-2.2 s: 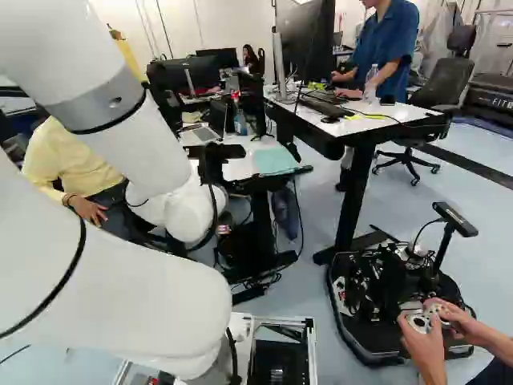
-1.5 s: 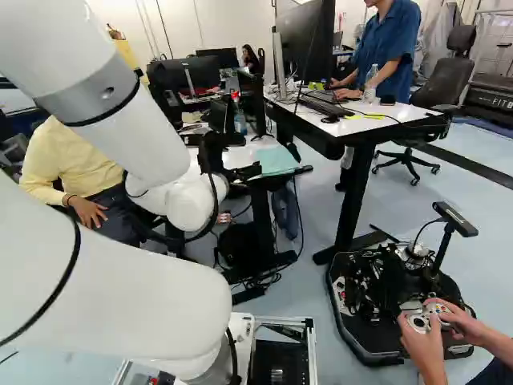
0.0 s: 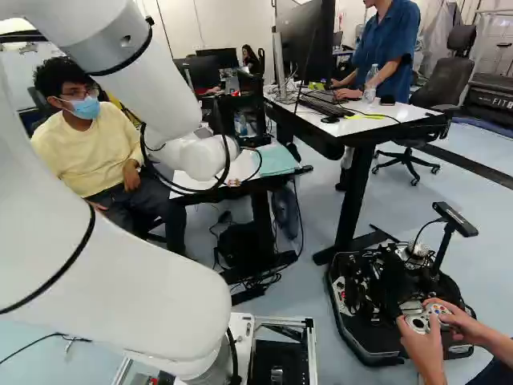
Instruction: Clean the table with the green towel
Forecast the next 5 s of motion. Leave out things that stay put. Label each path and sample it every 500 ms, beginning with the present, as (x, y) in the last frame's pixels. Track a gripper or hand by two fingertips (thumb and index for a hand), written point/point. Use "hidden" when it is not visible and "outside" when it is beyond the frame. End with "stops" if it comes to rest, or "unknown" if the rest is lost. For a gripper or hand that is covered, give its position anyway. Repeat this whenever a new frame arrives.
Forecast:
black robot gripper: (252, 116)/(270, 140) (255, 111)/(272, 135) (258, 109)/(275, 132) (259, 112)/(278, 130) (256, 116)/(278, 127) (254, 120)/(278, 126) (253, 124)/(279, 128) (252, 129)/(279, 130) (252, 135)/(281, 134) (253, 141)/(283, 140) (255, 145)/(284, 144)

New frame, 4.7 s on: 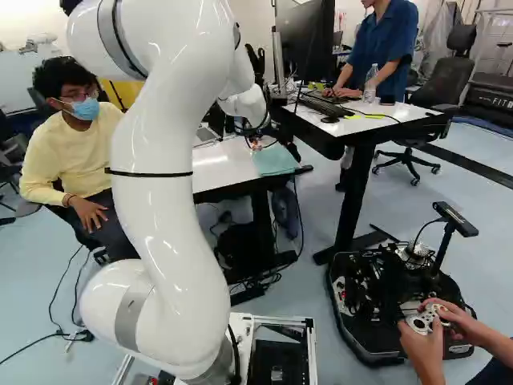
black robot gripper: (254, 144)/(284, 143) (255, 146)/(285, 146) (256, 149)/(286, 148) (256, 152)/(287, 150) (256, 153)/(287, 152) (256, 154)/(287, 154) (256, 155)/(288, 157) (257, 156)/(287, 158) (260, 157)/(285, 158) (265, 158)/(282, 158) (269, 158)/(278, 158)
hand on the left: (437, 317)/(402, 318) (434, 318)/(402, 316) (430, 318)/(402, 314) (430, 319)/(402, 315) (431, 320)/(402, 315) (426, 321)/(402, 315) stops

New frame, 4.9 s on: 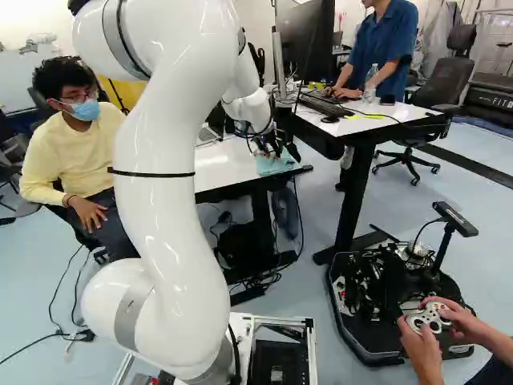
green towel: (275, 160) (274, 160) (273, 160) (272, 158) (265, 153) (256, 147) (245, 141) (233, 135) (225, 132) (219, 135) (216, 136)
black robot gripper: (269, 158)/(279, 158) (271, 157)/(277, 157) (271, 154)/(276, 154) (269, 149)/(273, 149) (262, 142)/(267, 142) (253, 136)/(258, 135) (242, 128)/(247, 128) (231, 122)/(235, 121) (222, 118)/(227, 117) (216, 120)/(221, 120) (212, 122)/(217, 121)
hand on the left: (424, 324)/(402, 315) (425, 319)/(402, 315) (433, 319)/(403, 315) stops

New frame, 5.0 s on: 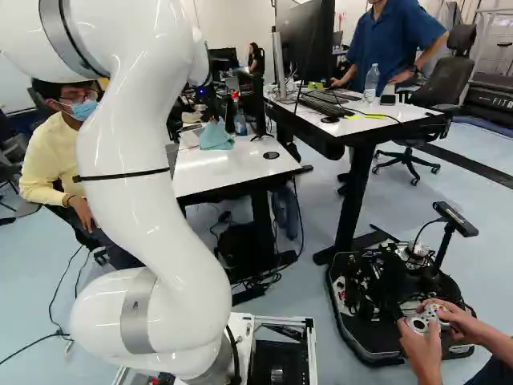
green towel: (216, 136) (212, 136) (209, 137) (210, 142) (211, 149) (211, 154) (212, 158) stops
black robot gripper: (212, 122)/(217, 121) (209, 123)/(214, 122) (206, 123)/(211, 123) (206, 129)/(211, 129) (207, 137)/(212, 136) (208, 142)/(213, 142) (210, 148)/(214, 147) (211, 152)/(216, 151) stops

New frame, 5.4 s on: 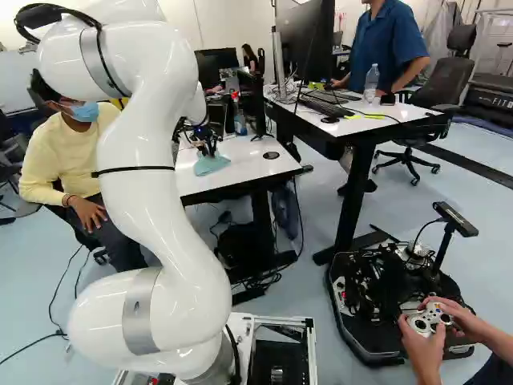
green towel: (210, 164) (214, 165) (221, 161) (218, 159) (209, 161) (208, 165) (214, 163) (220, 162) (221, 161) (215, 162) (212, 162)
black robot gripper: (208, 157)/(213, 156) (214, 160)/(219, 159) (222, 156)/(227, 156) (217, 153)/(222, 152) (207, 155)/(212, 154) (208, 159)/(212, 158) (213, 157)/(218, 156) (219, 156)/(224, 155) (220, 155)/(225, 154) (213, 156)/(218, 155) (210, 154)/(215, 153)
hand on the left: (441, 323)/(403, 314) (436, 317)/(403, 314) (428, 321)/(403, 314) (432, 320)/(405, 313) (441, 325)/(405, 314) (442, 323)/(404, 314) (438, 322)/(404, 314) (433, 321)/(403, 314) (431, 320)/(403, 315) (435, 319)/(404, 315) (437, 319)/(404, 315)

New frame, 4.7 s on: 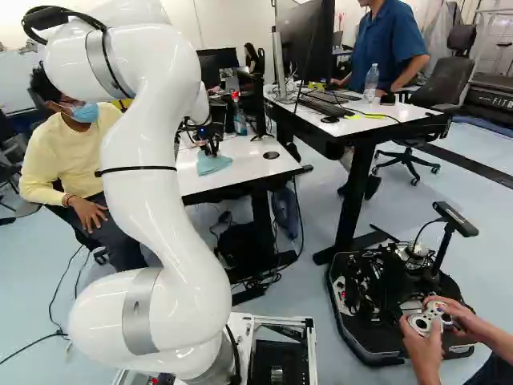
green towel: (212, 163) (212, 162) (212, 160) (210, 154) (209, 148) (209, 142) (208, 140) (208, 140) (209, 140) (211, 145) (215, 148)
silver game controller: (430, 318) (430, 318) (430, 318) (430, 318) (430, 318) (430, 318) (429, 317) (426, 310) (417, 302) (410, 294) (414, 296)
black robot gripper: (211, 156)/(216, 156) (209, 152)/(214, 151) (208, 147)/(213, 146) (206, 142)/(211, 141) (205, 135)/(210, 134) (205, 128)/(210, 127) (205, 124)/(210, 123) (205, 124)/(210, 123) (206, 125)/(211, 124) (208, 131)/(213, 130) (211, 136)/(216, 135)
hand on the left: (436, 318)/(404, 315) (437, 320)/(404, 315) (437, 321)/(404, 314) (436, 321)/(404, 314) (436, 321)/(404, 314) (436, 321)/(404, 314) (438, 318)/(404, 313) (438, 310)/(403, 306) (422, 300)/(392, 297) (412, 290)/(385, 290) (418, 294)/(389, 293)
hand on the right: (438, 306)/(422, 303) (438, 310)/(423, 303) (439, 313)/(423, 302) (440, 314)/(423, 302) (440, 314)/(423, 302) (439, 314)/(423, 303) (439, 311)/(419, 306) (439, 303)/(419, 301) (424, 294)/(414, 289) (417, 285)/(407, 280) (422, 288)/(412, 282)

